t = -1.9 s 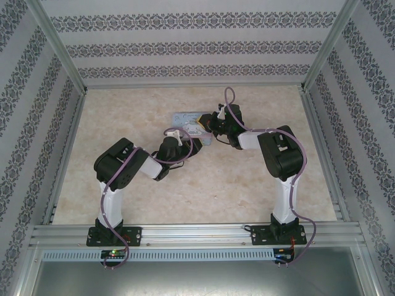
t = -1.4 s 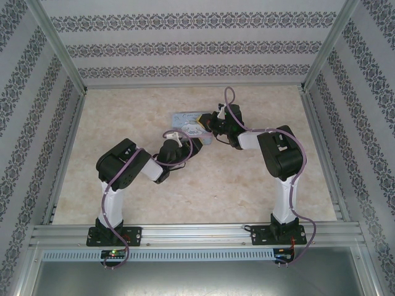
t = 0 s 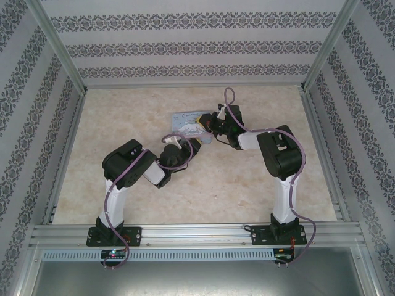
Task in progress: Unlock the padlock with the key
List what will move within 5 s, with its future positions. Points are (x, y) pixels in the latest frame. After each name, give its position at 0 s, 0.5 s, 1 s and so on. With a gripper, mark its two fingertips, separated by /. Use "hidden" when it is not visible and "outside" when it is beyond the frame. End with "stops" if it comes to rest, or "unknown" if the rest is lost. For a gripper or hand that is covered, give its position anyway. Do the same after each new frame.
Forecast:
robot's left gripper: (197, 145)/(200, 142) (198, 145)/(199, 143) (197, 144)/(199, 141) (196, 148)/(197, 143) (195, 150)/(197, 143) (197, 149)/(201, 143) (187, 146)/(196, 143) (187, 147)/(196, 147) (188, 145)/(196, 146) (189, 144)/(197, 145) (190, 142)/(198, 142)

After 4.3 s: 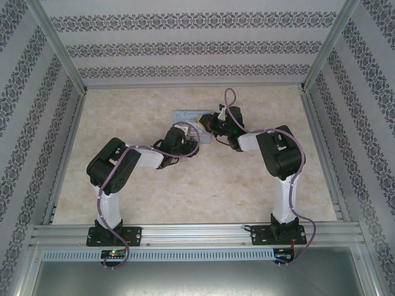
robot's left gripper: (188, 144)/(197, 145) (190, 143)/(198, 142) (188, 142)/(198, 141) (186, 141)/(197, 141) (183, 139)/(195, 140) (185, 140)/(196, 142) (188, 140)/(198, 140) (191, 141)/(199, 138) (191, 142)/(197, 138) stops

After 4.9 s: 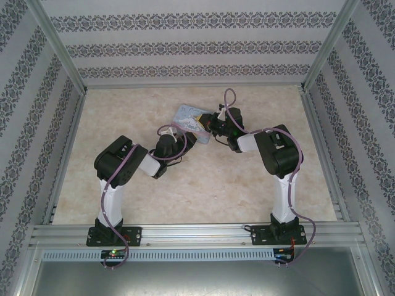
robot's left gripper: (191, 141)/(196, 136) (192, 142)/(195, 138) (191, 142)/(194, 138) (191, 141)/(193, 138) (191, 141)/(193, 139) (192, 140)/(192, 140) (191, 141)/(191, 141) (192, 143)/(192, 142) (195, 146)/(195, 145) stops
robot's right gripper: (197, 120)/(197, 120) (197, 120)/(197, 120) (197, 120)/(197, 120) (197, 120)/(197, 120) (197, 120)/(197, 120) (197, 119)/(197, 119) (199, 114)/(199, 114) (201, 155)/(201, 155) (204, 161)/(204, 161) (210, 159)/(210, 159) (207, 154)/(207, 155)

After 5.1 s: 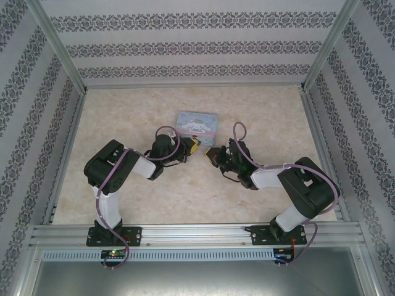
robot's right gripper: (206, 153)/(206, 153) (206, 151)/(206, 151) (205, 148)/(205, 148) (204, 148)/(204, 148) (204, 147)/(204, 147) (204, 146)/(204, 146) (202, 144)/(202, 144) (200, 143)/(200, 143) stops

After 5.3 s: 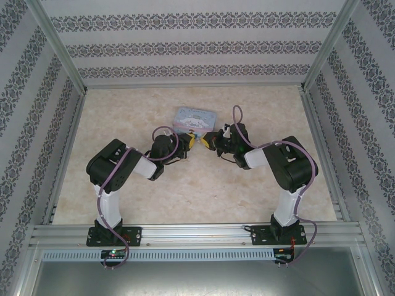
small teal padlock: (195, 137) (196, 137) (195, 138) (195, 138) (195, 138) (195, 137) (195, 136) (193, 141) (193, 145) stops
robot's left gripper: (194, 138)/(194, 137) (194, 137)/(194, 136) (194, 139)/(194, 139) (194, 139)/(194, 139) (195, 138)/(195, 138) (195, 138)/(195, 138) (194, 138)/(194, 137) (192, 142)/(192, 141) (192, 147)/(192, 146) stops
robot's right gripper: (201, 138)/(201, 138) (202, 137)/(202, 137) (201, 139)/(201, 140) (201, 140)/(201, 140) (202, 138)/(202, 138) (202, 138)/(202, 138) (201, 137)/(201, 137) (199, 142)/(199, 142) (199, 147)/(199, 147) stops

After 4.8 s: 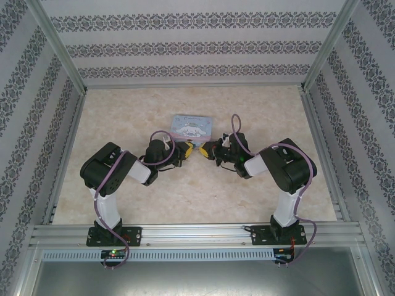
light blue cartoon tin box: (191, 131) (191, 131) (192, 132) (194, 134) (196, 136) (197, 137) (199, 137) (201, 138) stops
small teal padlock: (193, 146) (193, 146) (194, 147) (196, 149) (198, 150) (199, 152) (200, 152) (201, 153) stops
robot's left gripper: (193, 147)/(193, 147) (192, 147)/(192, 147) (193, 148)/(193, 147) (195, 150)/(195, 150) (197, 152)/(197, 152) (198, 153)/(198, 152) (199, 153)/(199, 153) (199, 154)/(199, 153) (200, 156)/(200, 156) stops
robot's right gripper: (199, 148)/(199, 148) (198, 149)/(198, 149) (196, 150)/(196, 150) (200, 152)/(200, 152) (203, 154)/(203, 154) (208, 154)/(208, 154) (208, 153)/(208, 154) (208, 154)/(208, 154) (209, 155)/(209, 155) (209, 159)/(209, 159) (207, 162)/(207, 162)

